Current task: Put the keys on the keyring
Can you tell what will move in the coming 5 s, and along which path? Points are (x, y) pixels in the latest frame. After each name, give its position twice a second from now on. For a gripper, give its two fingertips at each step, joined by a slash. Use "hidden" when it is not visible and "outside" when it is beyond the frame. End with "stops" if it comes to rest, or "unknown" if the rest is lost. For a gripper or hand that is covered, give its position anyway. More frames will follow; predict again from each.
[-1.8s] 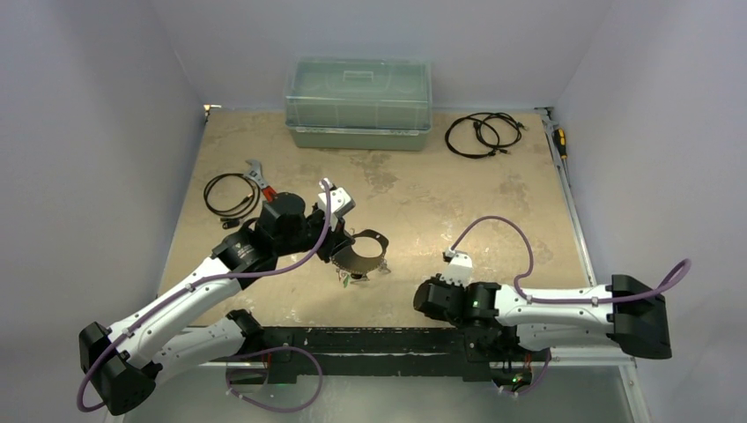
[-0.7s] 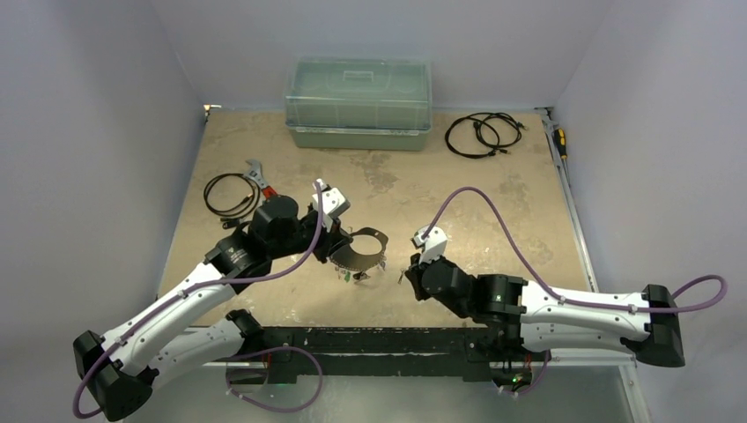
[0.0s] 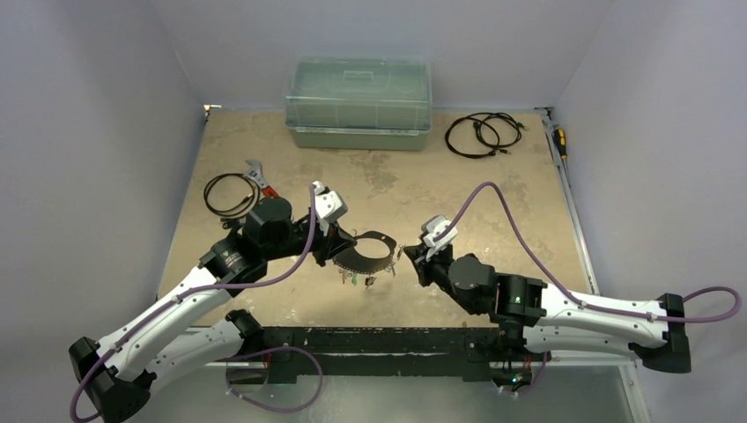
large metal keyring plate with tagged keys: (365, 252) (369, 262) stops
small key with black head: (400, 251) (393, 248) (384, 248) (374, 253) (369, 258) (368, 259) (368, 258) (366, 255) (365, 254) stops
robot's left gripper: (356, 240)/(356, 241) (361, 250)/(362, 252) stops
robot's right gripper: (405, 247)/(405, 247) (398, 244)/(398, 244) (384, 247)/(384, 247) (374, 252)/(374, 252) (368, 250)/(368, 250) (369, 245)/(369, 245) (364, 243)/(364, 243) (363, 240)/(363, 240) (365, 238)/(365, 238) stops

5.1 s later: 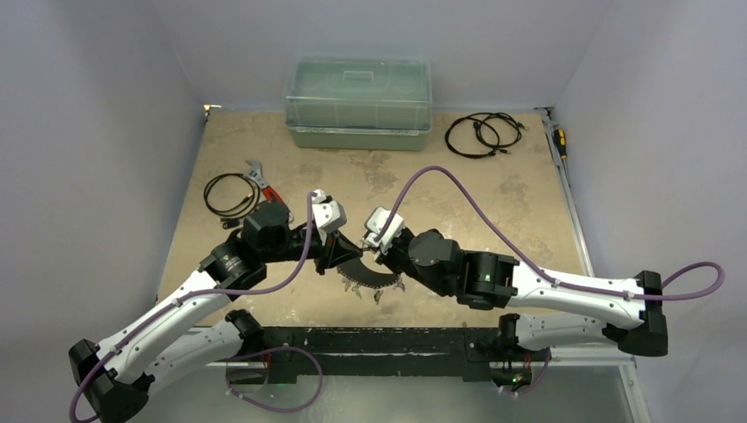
robot's left gripper: (362, 251)/(362, 253) (361, 252)/(362, 254) (361, 253)/(362, 255) (359, 253)/(359, 255) (357, 255)/(357, 257) (356, 254)/(356, 256) (354, 253)/(355, 255) (348, 246)/(350, 258) (346, 223)/(354, 240) (352, 223)/(361, 237) (357, 228)/(365, 240)
robot's right gripper: (372, 235)/(372, 235) (374, 229)/(374, 229) (393, 216)/(407, 195) (369, 260)/(372, 223) (361, 263)/(361, 231) (359, 256)/(359, 244) (358, 255)/(358, 254) (359, 256)/(359, 256) (364, 251)/(364, 251) stops

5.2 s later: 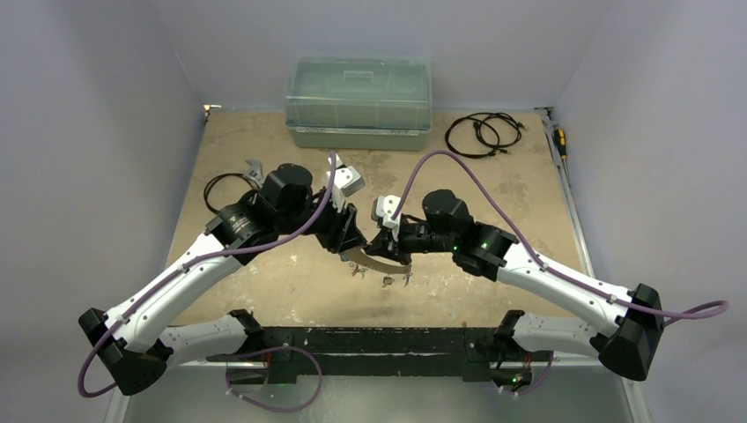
large metal keyring plate with tagged keys: (377, 259) (376, 258) (375, 257) (365, 261) (360, 256) (366, 250) (355, 250) (354, 271) (361, 286) stops
small key with black head: hidden hidden hidden (362, 253) (348, 245) (349, 241) (354, 240) (356, 248) stops
robot's left gripper: (359, 231)/(366, 241) (363, 237)/(364, 239) (359, 238)/(359, 240) (358, 238)/(358, 240) (352, 229)/(353, 230) (351, 225)/(352, 226) (349, 226)/(350, 227) (349, 233)/(349, 234) (338, 222)/(339, 223) (325, 221)/(341, 234) (311, 215)/(330, 227)
robot's right gripper: (366, 249)/(366, 248) (366, 249)/(366, 248) (365, 246)/(365, 245) (360, 248)/(363, 228) (363, 243)/(367, 223) (354, 232)/(359, 220) (354, 223)/(358, 217) (362, 216)/(366, 209) (365, 235)/(375, 224) (355, 309)/(361, 295) (354, 318)/(358, 307)

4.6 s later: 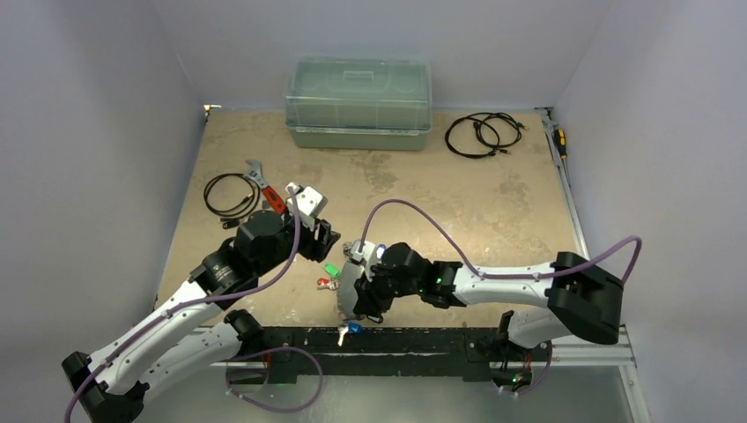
large metal keyring plate with tagged keys: (361, 286) (361, 286) (360, 286) (359, 285) (355, 286) (357, 293) (360, 286) (362, 262) (368, 254) stops
small key with black head: (351, 248) (351, 248) (352, 250) (353, 253) (353, 264) hidden hidden (366, 248) (366, 248) hidden (357, 244)
robot's left gripper: (321, 220)/(339, 234) (308, 214)/(327, 225) (306, 213)/(325, 224) (304, 212)/(324, 223) (315, 219)/(335, 236) (317, 223)/(334, 246) (331, 238)/(342, 267) (331, 224)/(347, 259) (345, 221)/(358, 249) (355, 223)/(367, 250) (357, 224)/(368, 246)
robot's right gripper: (353, 310)/(358, 299) (354, 318)/(358, 308) (356, 313)/(356, 312) (353, 304)/(353, 304) (351, 293)/(351, 293) (351, 287)/(351, 287) (352, 267)/(352, 267) (357, 233)/(357, 233) (357, 227)/(357, 227) stops

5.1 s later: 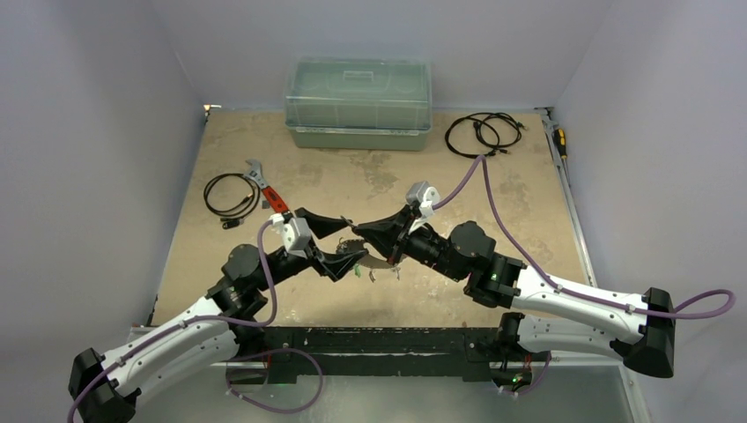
robot's left gripper: (353, 221)/(367, 248) (353, 219)/(364, 239) (354, 216)/(370, 247) (357, 213)/(373, 244) (358, 209)/(373, 239) (365, 220)/(370, 232) (369, 228)/(370, 230) (367, 237)/(368, 239) (362, 242)/(363, 245) (356, 233)/(357, 235) (352, 231)/(353, 233)
robot's right gripper: (357, 225)/(357, 225) (361, 219)/(361, 219) (363, 215)/(363, 215) (364, 217)/(364, 217) (360, 221)/(360, 221) (358, 222)/(358, 221) (359, 220)/(359, 220) (362, 218)/(364, 216) (361, 221)/(380, 206) (364, 252)/(375, 229) (360, 255)/(368, 243)

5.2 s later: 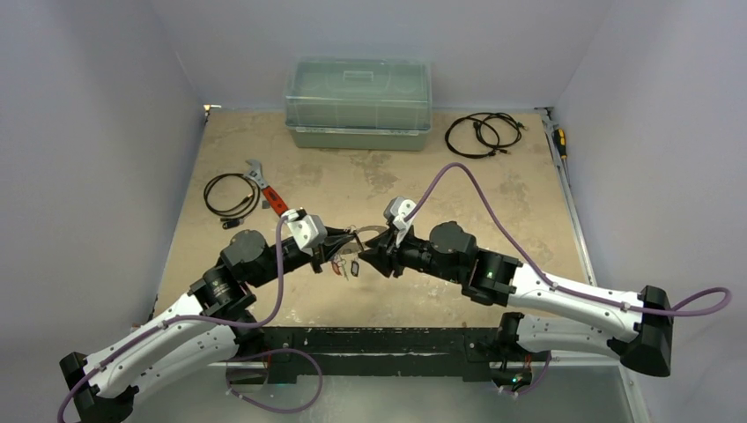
large metal keyring plate with tagged keys: (362, 241) (361, 243) (358, 244) (357, 247) (357, 255) (358, 267) (359, 278) stops
robot's left gripper: (352, 232)/(353, 234) (351, 232)/(352, 234) (353, 237)/(354, 239) (353, 239)/(354, 241) (352, 247)/(353, 249) (358, 270)/(358, 272) (357, 276)/(357, 279) stops
robot's right gripper: (359, 252)/(365, 243) (361, 245)/(361, 245) (367, 234)/(367, 234) (377, 229)/(379, 226) (378, 221)/(398, 199) (373, 276)/(378, 241) (361, 285)/(360, 262) (356, 277)/(356, 273) (356, 276)/(356, 272) (354, 274)/(354, 267) (353, 274)/(352, 266)

